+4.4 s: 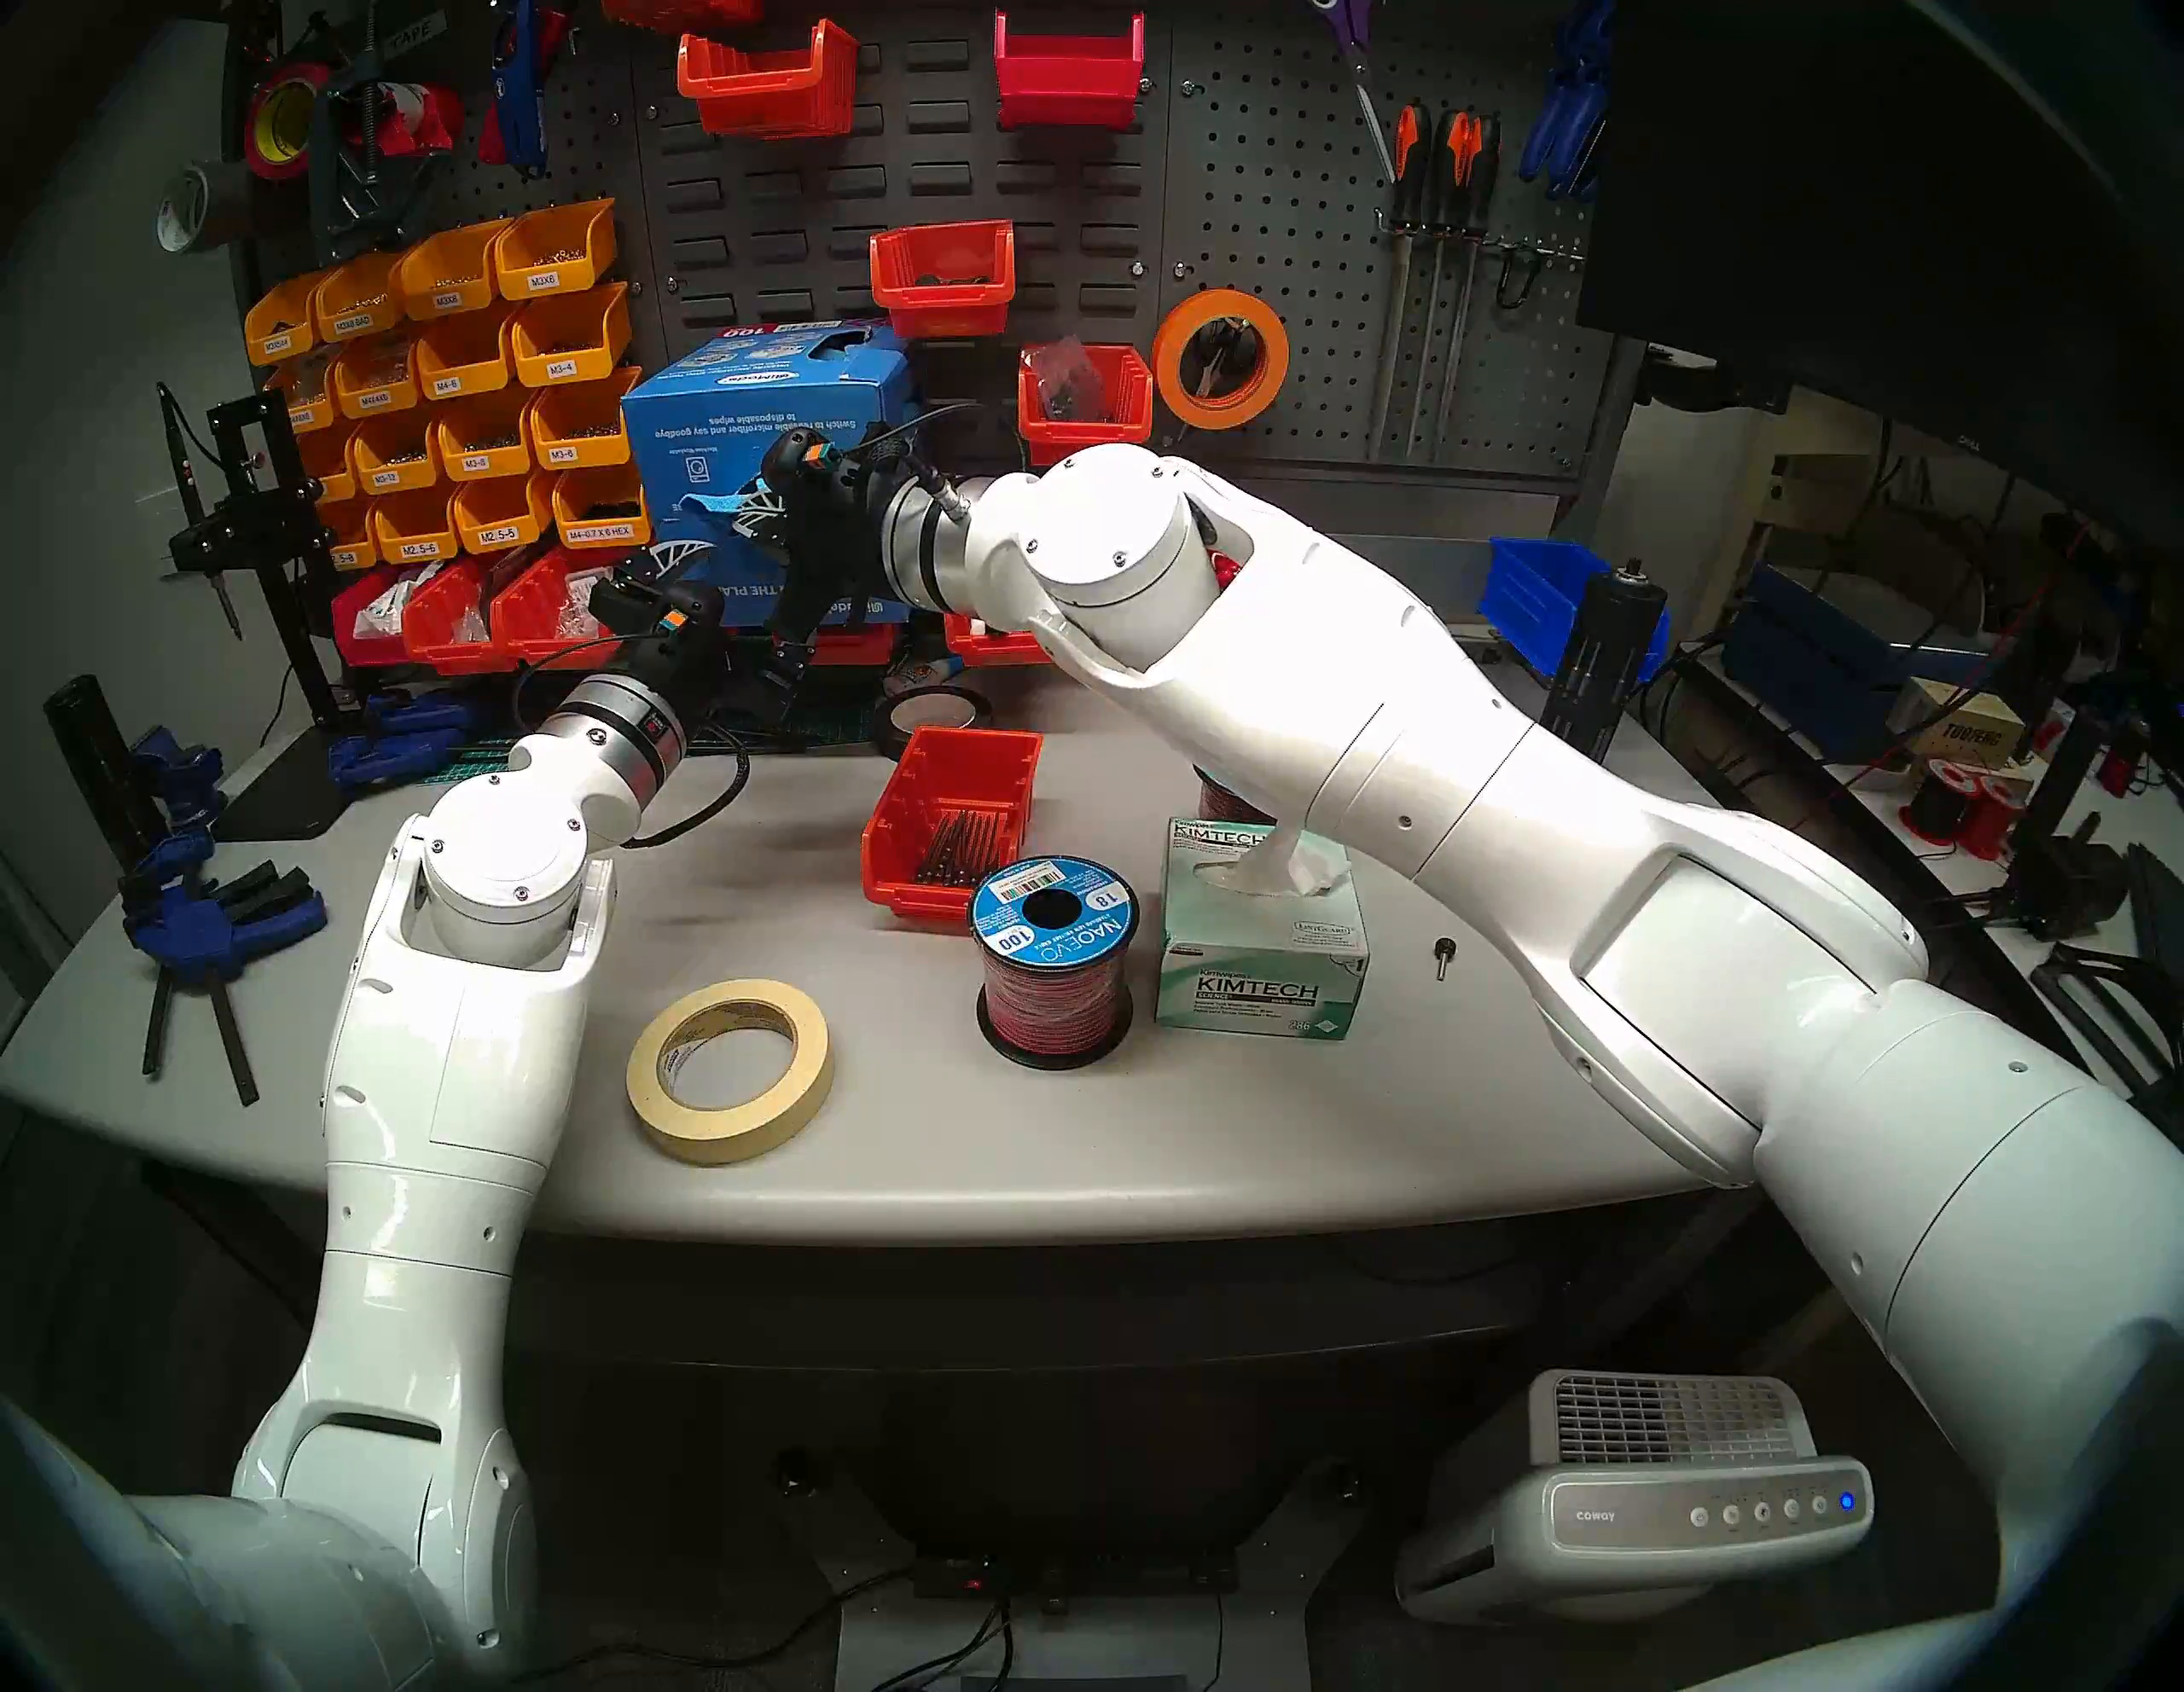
blue shop towel: (751, 512) (746, 510) (741, 510) (735, 516) (728, 521) (770, 515) (821, 520) (871, 533) (897, 525) (882, 522) (863, 522)
robot's right gripper: (793, 480)/(750, 566) (766, 520)/(764, 523) (767, 490)/(766, 492) (766, 527)/(764, 530) (765, 545)/(764, 549) (874, 523)/(872, 527) (953, 510)/(951, 513) (1043, 498)/(1041, 502) (1081, 456)/(1078, 459) (1043, 450)/(1040, 454) (997, 451)/(994, 455)

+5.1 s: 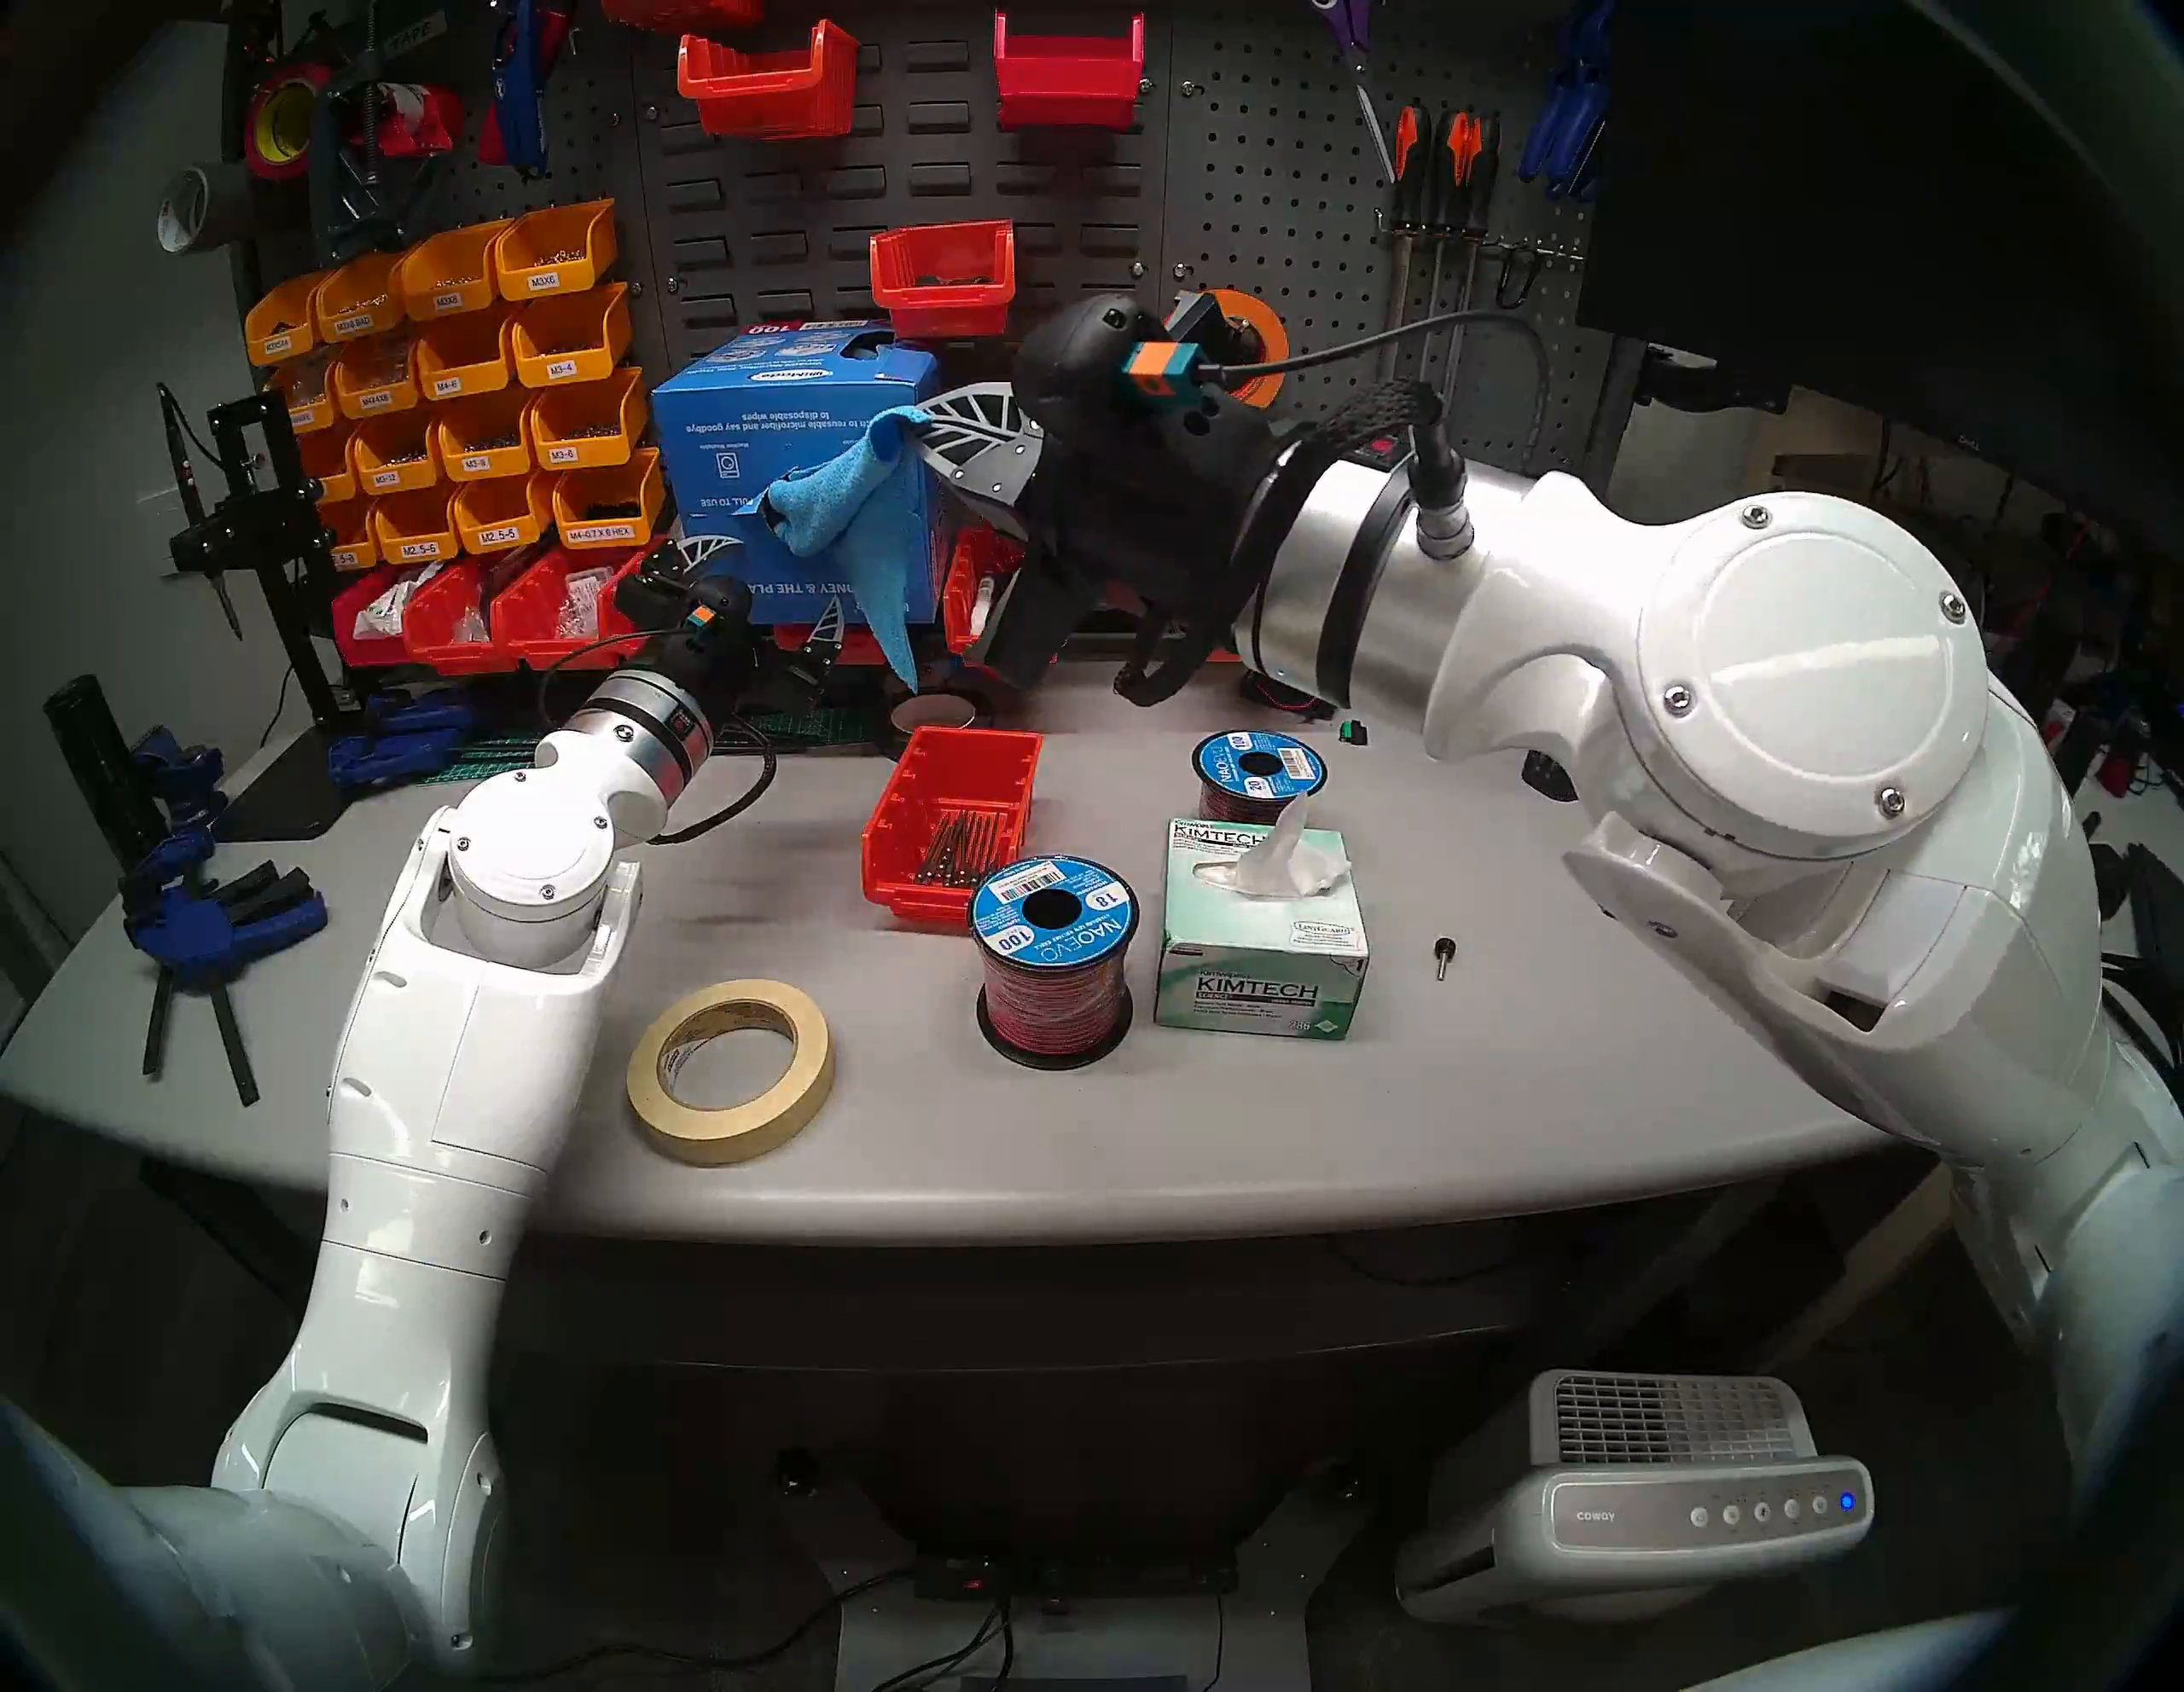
blue shop towel: (860, 522) (877, 501) (894, 480) (900, 478) (885, 495) (872, 493) (874, 492) (874, 494) (874, 493) (893, 453) (962, 374)
robot's left gripper: (719, 561)/(815, 621) (723, 562)/(820, 622) (721, 563)/(818, 623) (722, 547)/(823, 604) (673, 482)/(787, 535) (697, 522)/(807, 580) (745, 545)/(849, 605) (746, 545)/(849, 604) (790, 574)/(812, 587) (805, 573)/(809, 575) (806, 557)/(810, 559)
robot's right gripper: (998, 441)/(996, 445) (1019, 406)/(1016, 410) (1043, 318)/(1040, 323) (1053, 301)/(1049, 305) (1014, 330)/(1011, 335) (999, 323)/(995, 328) (997, 322)/(994, 327) (1000, 324)/(997, 329) (1002, 326)/(999, 331) (1030, 288)/(1026, 292) (1203, 105)/(1199, 109)

